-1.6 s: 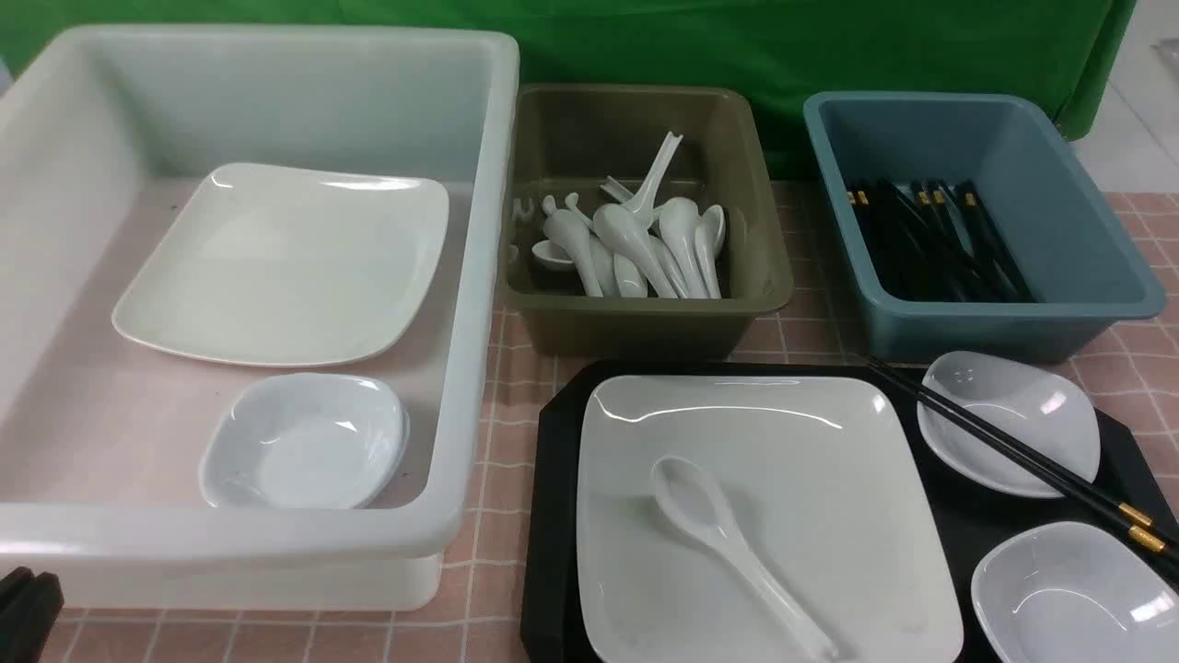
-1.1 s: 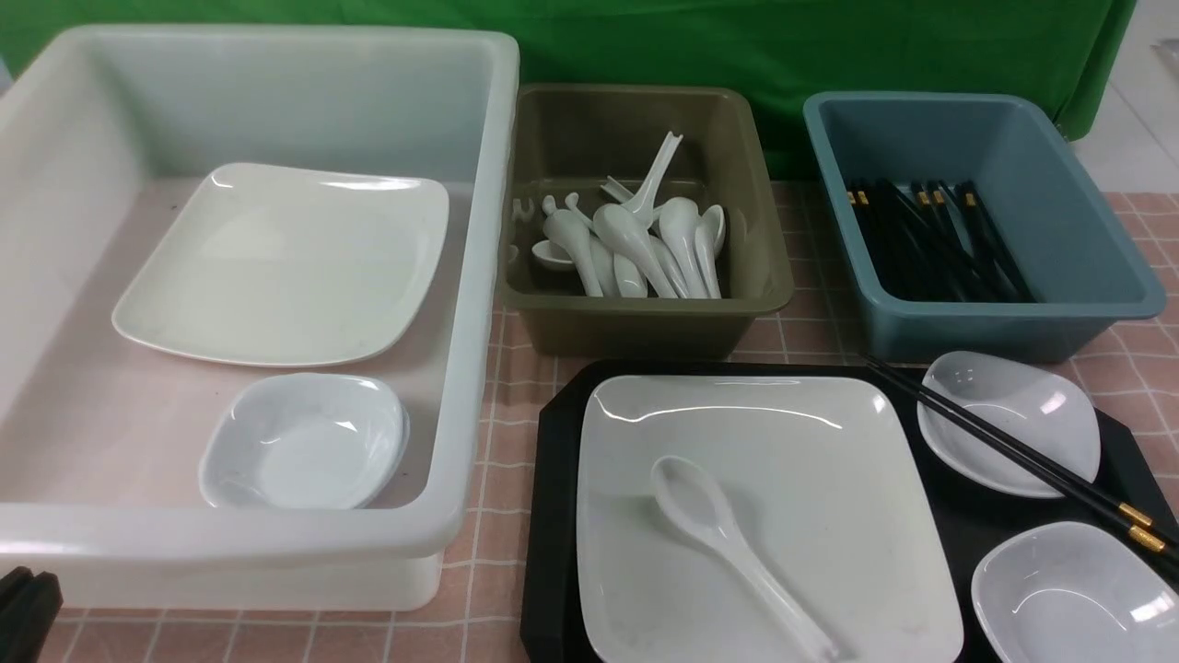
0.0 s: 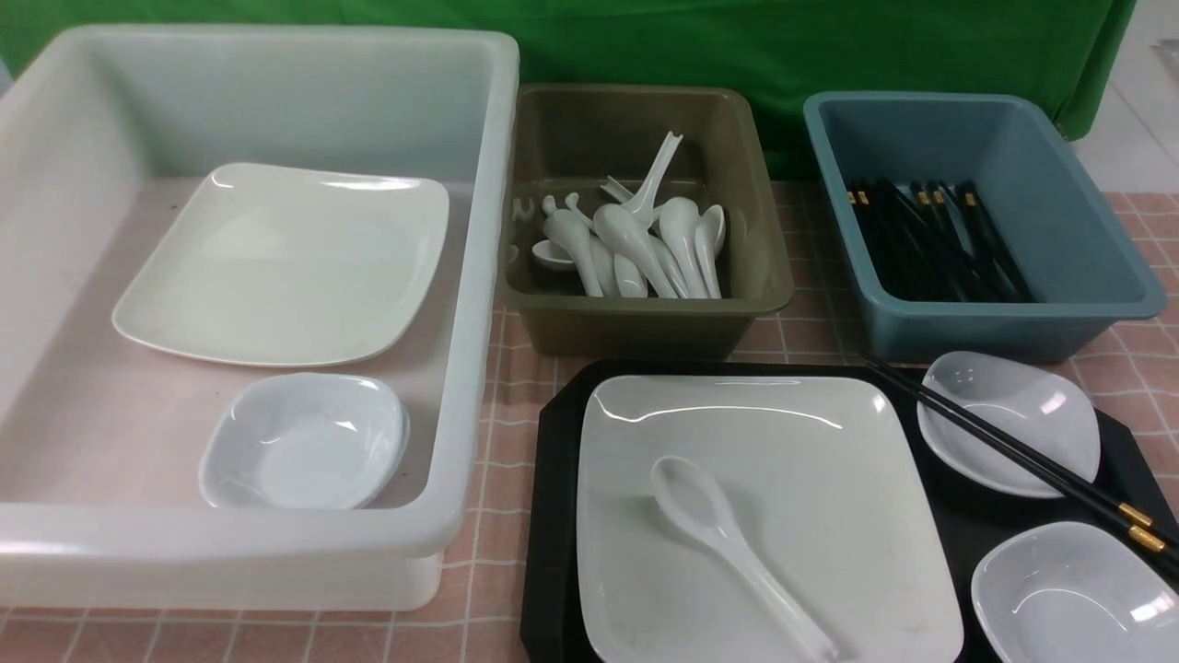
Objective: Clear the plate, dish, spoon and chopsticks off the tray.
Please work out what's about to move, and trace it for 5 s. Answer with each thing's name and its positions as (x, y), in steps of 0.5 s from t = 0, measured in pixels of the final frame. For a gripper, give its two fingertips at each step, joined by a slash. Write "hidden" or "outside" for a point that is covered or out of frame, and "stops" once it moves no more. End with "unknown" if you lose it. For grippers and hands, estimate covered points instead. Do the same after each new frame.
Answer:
black chopsticks with gold bands: (1032, 462) (1032, 462) (1032, 462) (1032, 462) (1032, 462) (1032, 457) (1015, 398) (998, 340) (990, 162) (984, 212) (986, 249)
robot's left gripper: outside (98, 326)/(105, 325) (486, 342)/(490, 344) (812, 449)/(817, 452) (802, 415)/(806, 418) (828, 313)/(833, 316) (828, 309)/(833, 312) (832, 286)/(837, 289) (771, 130)/(777, 132) (759, 228)/(764, 230) (747, 191)/(752, 193)
robot's right gripper: outside outside outside (1039, 416)/(1080, 399) (982, 437)/(1029, 415) (978, 459)/(1022, 438) (1001, 462)/(1019, 453) (924, 415)/(940, 408) (972, 72)/(992, 68) (932, 163)/(968, 157) (988, 124)/(1003, 123)

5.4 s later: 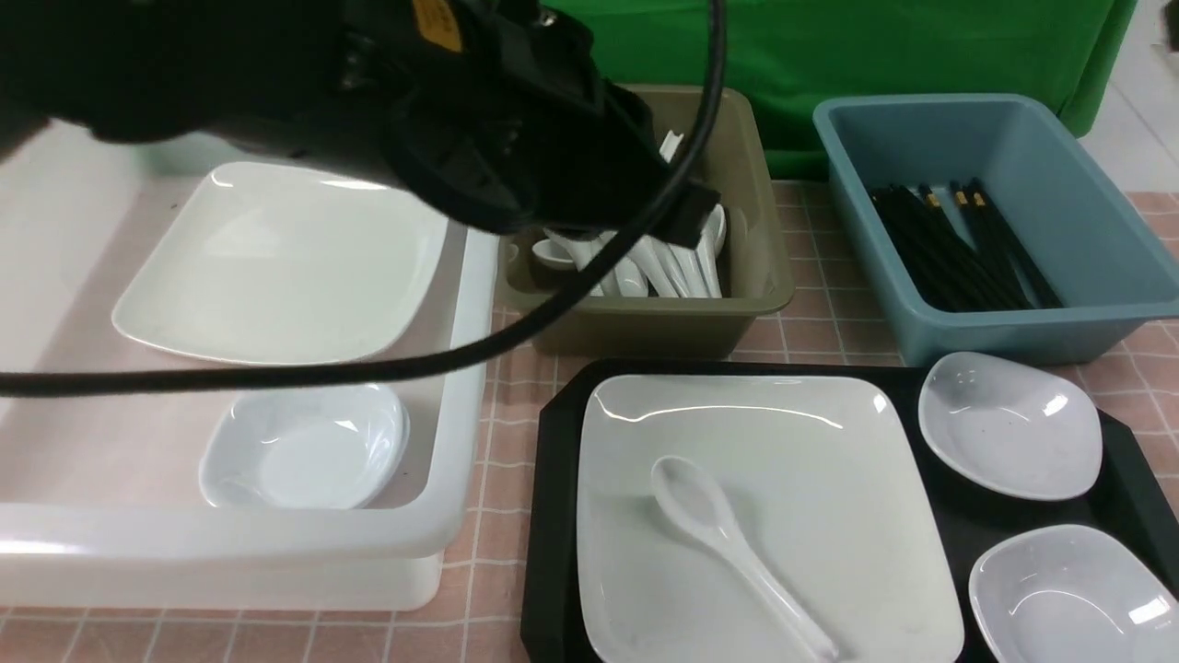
white soup spoon: (735, 549) (735, 549) (735, 549) (735, 549) (735, 549) (736, 548) (737, 547) (746, 144) (670, 164) (674, 282) (674, 282)
robot's left gripper: (654, 186)/(659, 189) (505, 315)/(510, 318) (442, 540)/(447, 544) (604, 525)/(608, 529) (778, 559)/(793, 607) (785, 541)/(783, 625) (788, 557)/(790, 572) (784, 111)/(793, 123) (706, 117)/(723, 135) (665, 155)/(696, 173) (594, 414)/(594, 414)
robot's right gripper: outside outside (855, 567)/(889, 539) (1122, 528)/(1126, 526) outside outside (1175, 481)/outside (1147, 450)/(1153, 448) (1121, 192)/(1129, 190) (1117, 517)/(1135, 509) outside/(1072, 640)

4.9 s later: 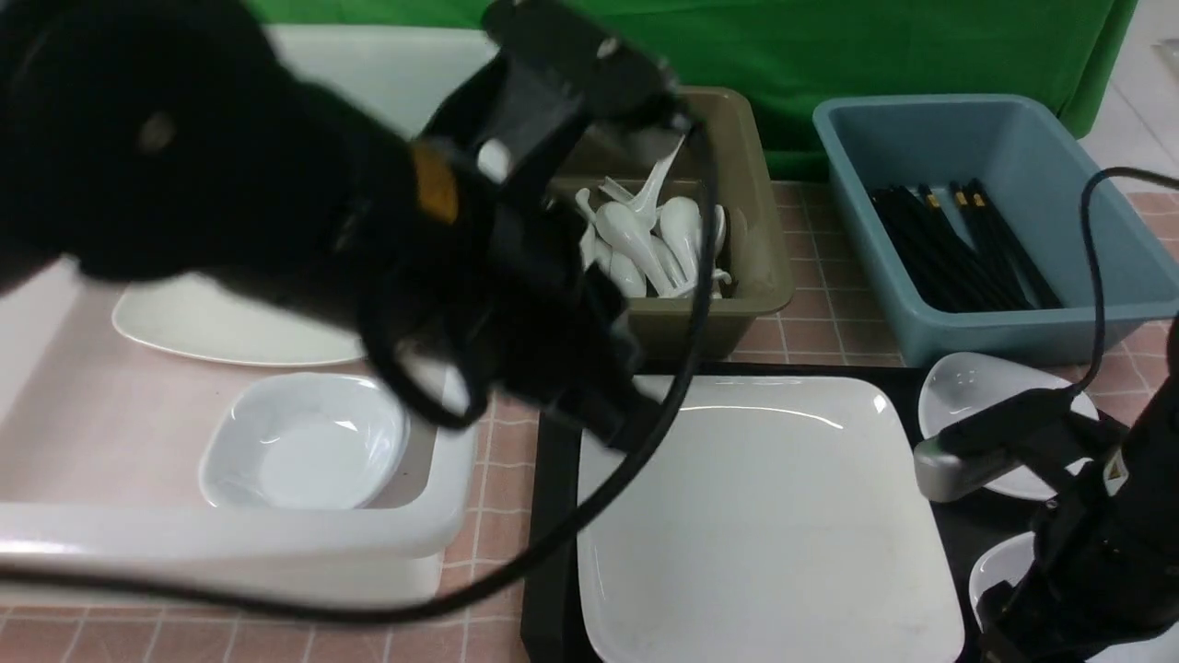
small white dish: (1078, 600) (1078, 600) (1087, 602) (934, 309) (404, 280) (313, 413) (282, 440) stops
small white dish: (1009, 425) (1009, 425) (1009, 425) (1009, 425) (1009, 425) (1009, 425) (1009, 425) (1009, 425) (1009, 425) (1004, 347) (820, 180)
robot's left gripper: (626, 352)/(626, 352) (506, 473)/(506, 473) (504, 452)/(505, 453) (223, 194)/(225, 194) (35, 259)/(37, 259) (50, 306)/(51, 306) (124, 285)/(126, 285) (547, 402)/(548, 403) (643, 428)/(644, 429) (643, 422)/(644, 423) (461, 91)/(463, 92)
robot's right gripper: outside/(1072, 639) outside/(1060, 657) outside (932, 343)/(942, 338) (310, 260)/(322, 253) (292, 409)/(318, 388) (540, 166)/(544, 163) (1029, 465)/(1077, 439) (977, 501)/(1031, 460) (986, 460)/(998, 449) (787, 185)/(795, 179)

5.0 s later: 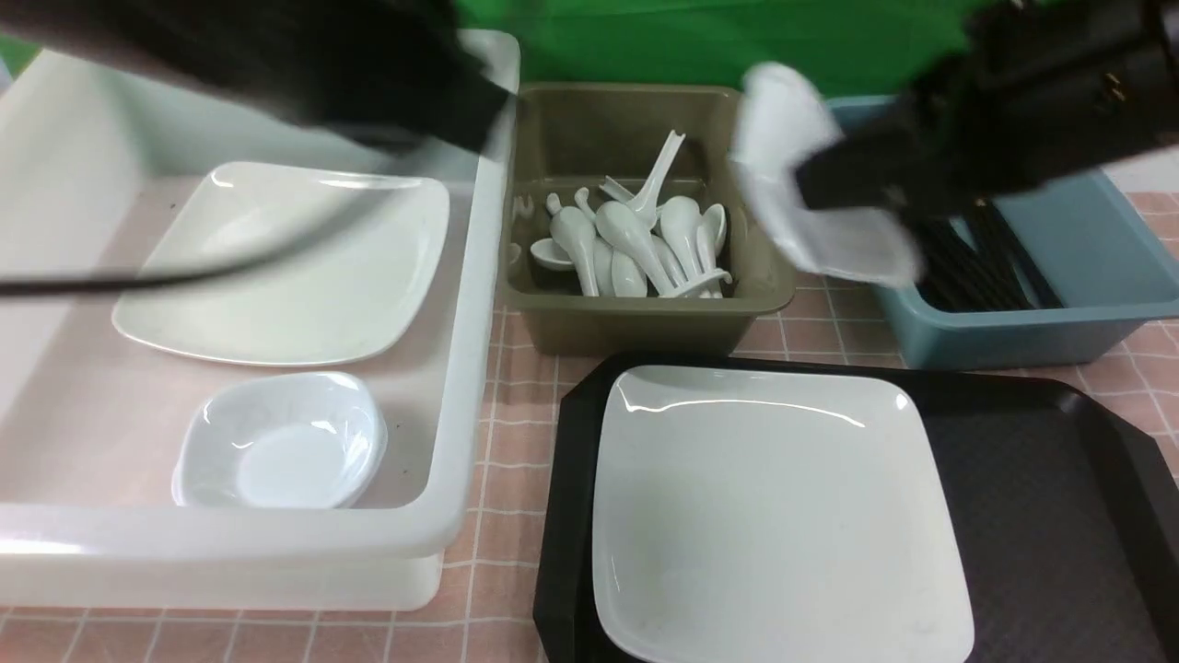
small white dish: (820, 180) (482, 304) (280, 391) (280, 426) stops
large white square plate: (777, 516) (777, 516) (777, 516) (777, 516) (774, 518) (769, 521) (764, 524) (823, 470) (733, 184) (343, 101) (329, 152)
robot's left gripper: (461, 91)/(463, 92) outside outside (154, 235)/(156, 235) (598, 404)/(599, 405) (618, 390)/(619, 390) (603, 405)/(604, 406) (447, 217)/(449, 218) (91, 120)/(93, 121) outside (17, 112)/(19, 112)
robot's right gripper: (787, 185)/(795, 179) (259, 336)/(268, 326) (238, 412)/(261, 388) (587, 222)/(596, 212) (987, 391)/(1007, 393) (872, 430)/(926, 434) (859, 425)/(886, 425) (924, 296)/(933, 294) outside outside (392, 9)/(403, 9)

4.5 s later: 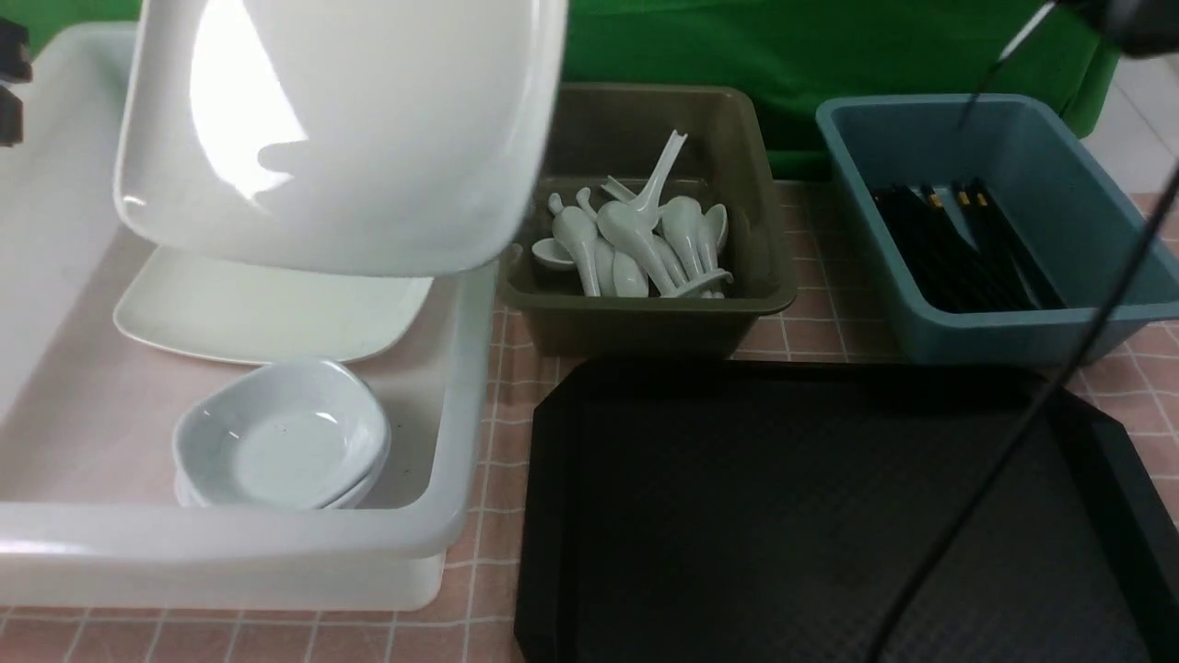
large white square plate: (343, 101) (329, 152) (314, 203) (300, 254) (295, 255) (289, 256) (284, 258) stops
robot's left gripper: outside (17, 112)/(19, 112) (19, 114)/(20, 114) (18, 112)/(20, 112) (60, 143)/(61, 143) (140, 358)/(142, 358) (166, 345)/(167, 345) (241, 112)/(243, 113) (244, 147)/(246, 148) (197, 449)/(199, 450) (187, 436)/(190, 437)
robot's right gripper: outside (392, 9)/(403, 9) (402, 82)/(412, 81) (390, 63)/(442, 59) (467, 24)/(471, 22) outside outside outside outside outside outside

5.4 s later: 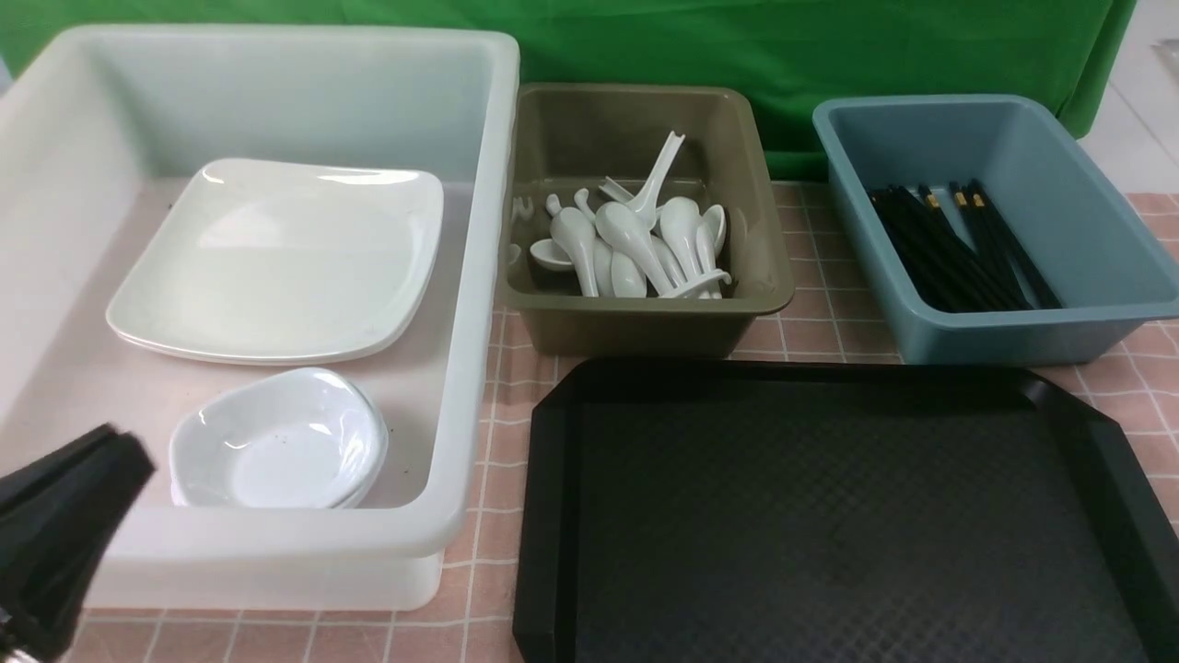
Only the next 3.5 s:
robot's left gripper: (135, 449)/(138, 450) (27, 583)/(30, 583) (28, 589)/(35, 589) stops

